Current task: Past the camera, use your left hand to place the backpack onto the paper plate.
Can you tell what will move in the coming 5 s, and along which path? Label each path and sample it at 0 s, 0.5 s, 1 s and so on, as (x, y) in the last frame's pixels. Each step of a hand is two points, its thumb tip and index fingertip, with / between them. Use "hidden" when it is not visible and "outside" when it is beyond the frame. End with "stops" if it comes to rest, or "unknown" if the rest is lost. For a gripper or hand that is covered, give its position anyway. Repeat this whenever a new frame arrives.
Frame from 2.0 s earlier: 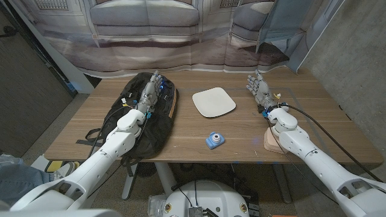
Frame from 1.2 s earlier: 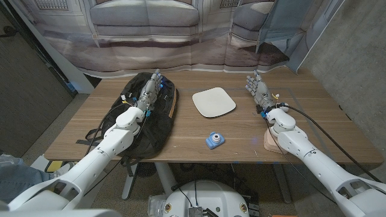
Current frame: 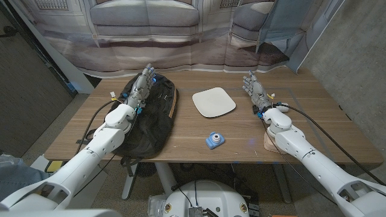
left robot hand: (150, 64)/(153, 69) (148, 62)/(151, 65) (144, 60)/(148, 63) (142, 59)/(144, 62) (140, 58)/(142, 62) (140, 58)/(140, 60) (142, 58)/(139, 59) (146, 57)/(142, 57) (150, 57)/(145, 55) (153, 58)/(147, 55) (154, 59)/(147, 55)

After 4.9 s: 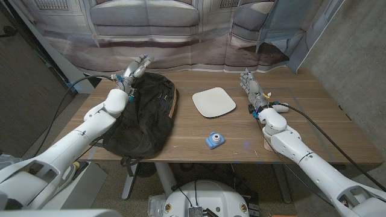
left robot hand: (153, 58)/(147, 55) (156, 60)/(147, 56) (158, 62)/(148, 55) (159, 63)/(149, 55) (160, 64)/(150, 54) (162, 66)/(150, 52) (162, 69)/(150, 52) (162, 73)/(151, 55) (163, 75)/(153, 59) (164, 77)/(154, 61) (166, 79)/(156, 63)

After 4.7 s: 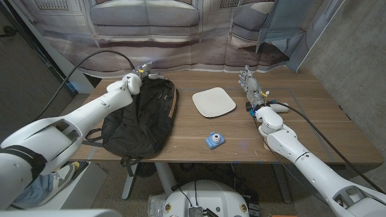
black backpack: (141, 118) (141, 118) (141, 118) (141, 118) (141, 118) (141, 118) (142, 119) (143, 119) (144, 120) (146, 121) (148, 122)
left robot hand: (165, 78)/(154, 61) (167, 81)/(157, 65) (168, 83)/(160, 68) (170, 86)/(162, 70) (171, 87)/(163, 70) (172, 89)/(165, 71) (173, 92)/(166, 74) (173, 92)/(169, 75) (173, 92)/(171, 76) stops
right robot hand: (247, 65)/(241, 72) (250, 64)/(243, 70) (253, 63)/(246, 69) (255, 62)/(248, 68) (255, 61)/(248, 67) (256, 61)/(248, 67) stops

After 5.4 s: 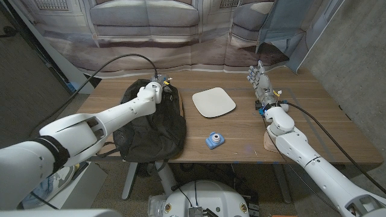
black backpack: (150, 122) (149, 123) (148, 122) (148, 122) (148, 121) (148, 120) (148, 119) (149, 117) (151, 115) (152, 114) (154, 111)
left robot hand: (171, 91)/(172, 80) (167, 90)/(169, 80) (163, 86)/(166, 79) (162, 83)/(164, 77) (162, 80)/(163, 75) (161, 78)/(162, 73) (160, 75)/(161, 70) (161, 72)/(161, 66) (162, 69)/(165, 64) (164, 66)/(166, 61) (165, 63)/(168, 58)
right robot hand: (259, 61)/(251, 67) (259, 59)/(250, 65) (260, 57)/(251, 64) (261, 57)/(252, 63) (262, 56)/(252, 62) (262, 56)/(252, 62) (261, 55)/(252, 61) (262, 55)/(252, 61) stops

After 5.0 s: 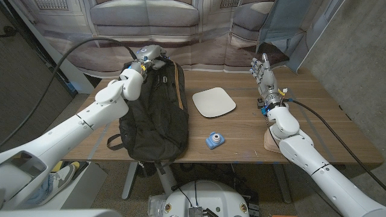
black backpack: (154, 111) (157, 107) (161, 102) (164, 99) (168, 96) (173, 94) (179, 92) (184, 90) (189, 89) (194, 88) (200, 85)
left robot hand: (165, 63)/(168, 58) (168, 58)/(172, 52) (171, 54)/(176, 49) (173, 50)/(179, 46) (176, 47)/(182, 42) (182, 45)/(188, 41) (191, 44)/(197, 39) (196, 42)/(204, 38) (201, 40)/(209, 36) (206, 38)/(214, 34) (213, 36)/(220, 31)
right robot hand: (265, 54)/(254, 60) (267, 53)/(256, 58) (268, 53)/(258, 58) (268, 53)/(257, 58) (268, 53)/(257, 58) (273, 53)/(261, 58) (279, 53)/(266, 58) (281, 53)/(269, 58) (282, 53)/(269, 58) stops

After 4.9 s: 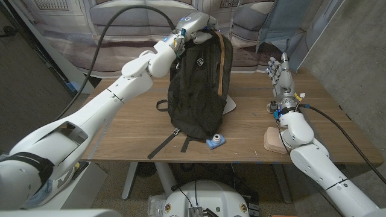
black backpack: (199, 86) (203, 85) (208, 84) (212, 84) (213, 85) (213, 87) (214, 89) (214, 90) (214, 92) (213, 94) (209, 98)
left robot hand: (212, 36)/(220, 31) (216, 35)/(224, 31) (223, 34)/(230, 30) (228, 35)/(236, 31) (230, 37)/(237, 34) (232, 41)/(239, 37) (234, 44)/(241, 40) (236, 47)/(243, 44) (238, 51)/(245, 48) (236, 55)/(242, 50) (232, 61)/(237, 56)
right robot hand: (285, 53)/(272, 58) (286, 53)/(273, 58) (282, 56)/(270, 61) (279, 59)/(267, 64) (278, 59)/(266, 64) (277, 58)/(265, 64) (277, 60)/(265, 66) (278, 61)/(267, 66) stops

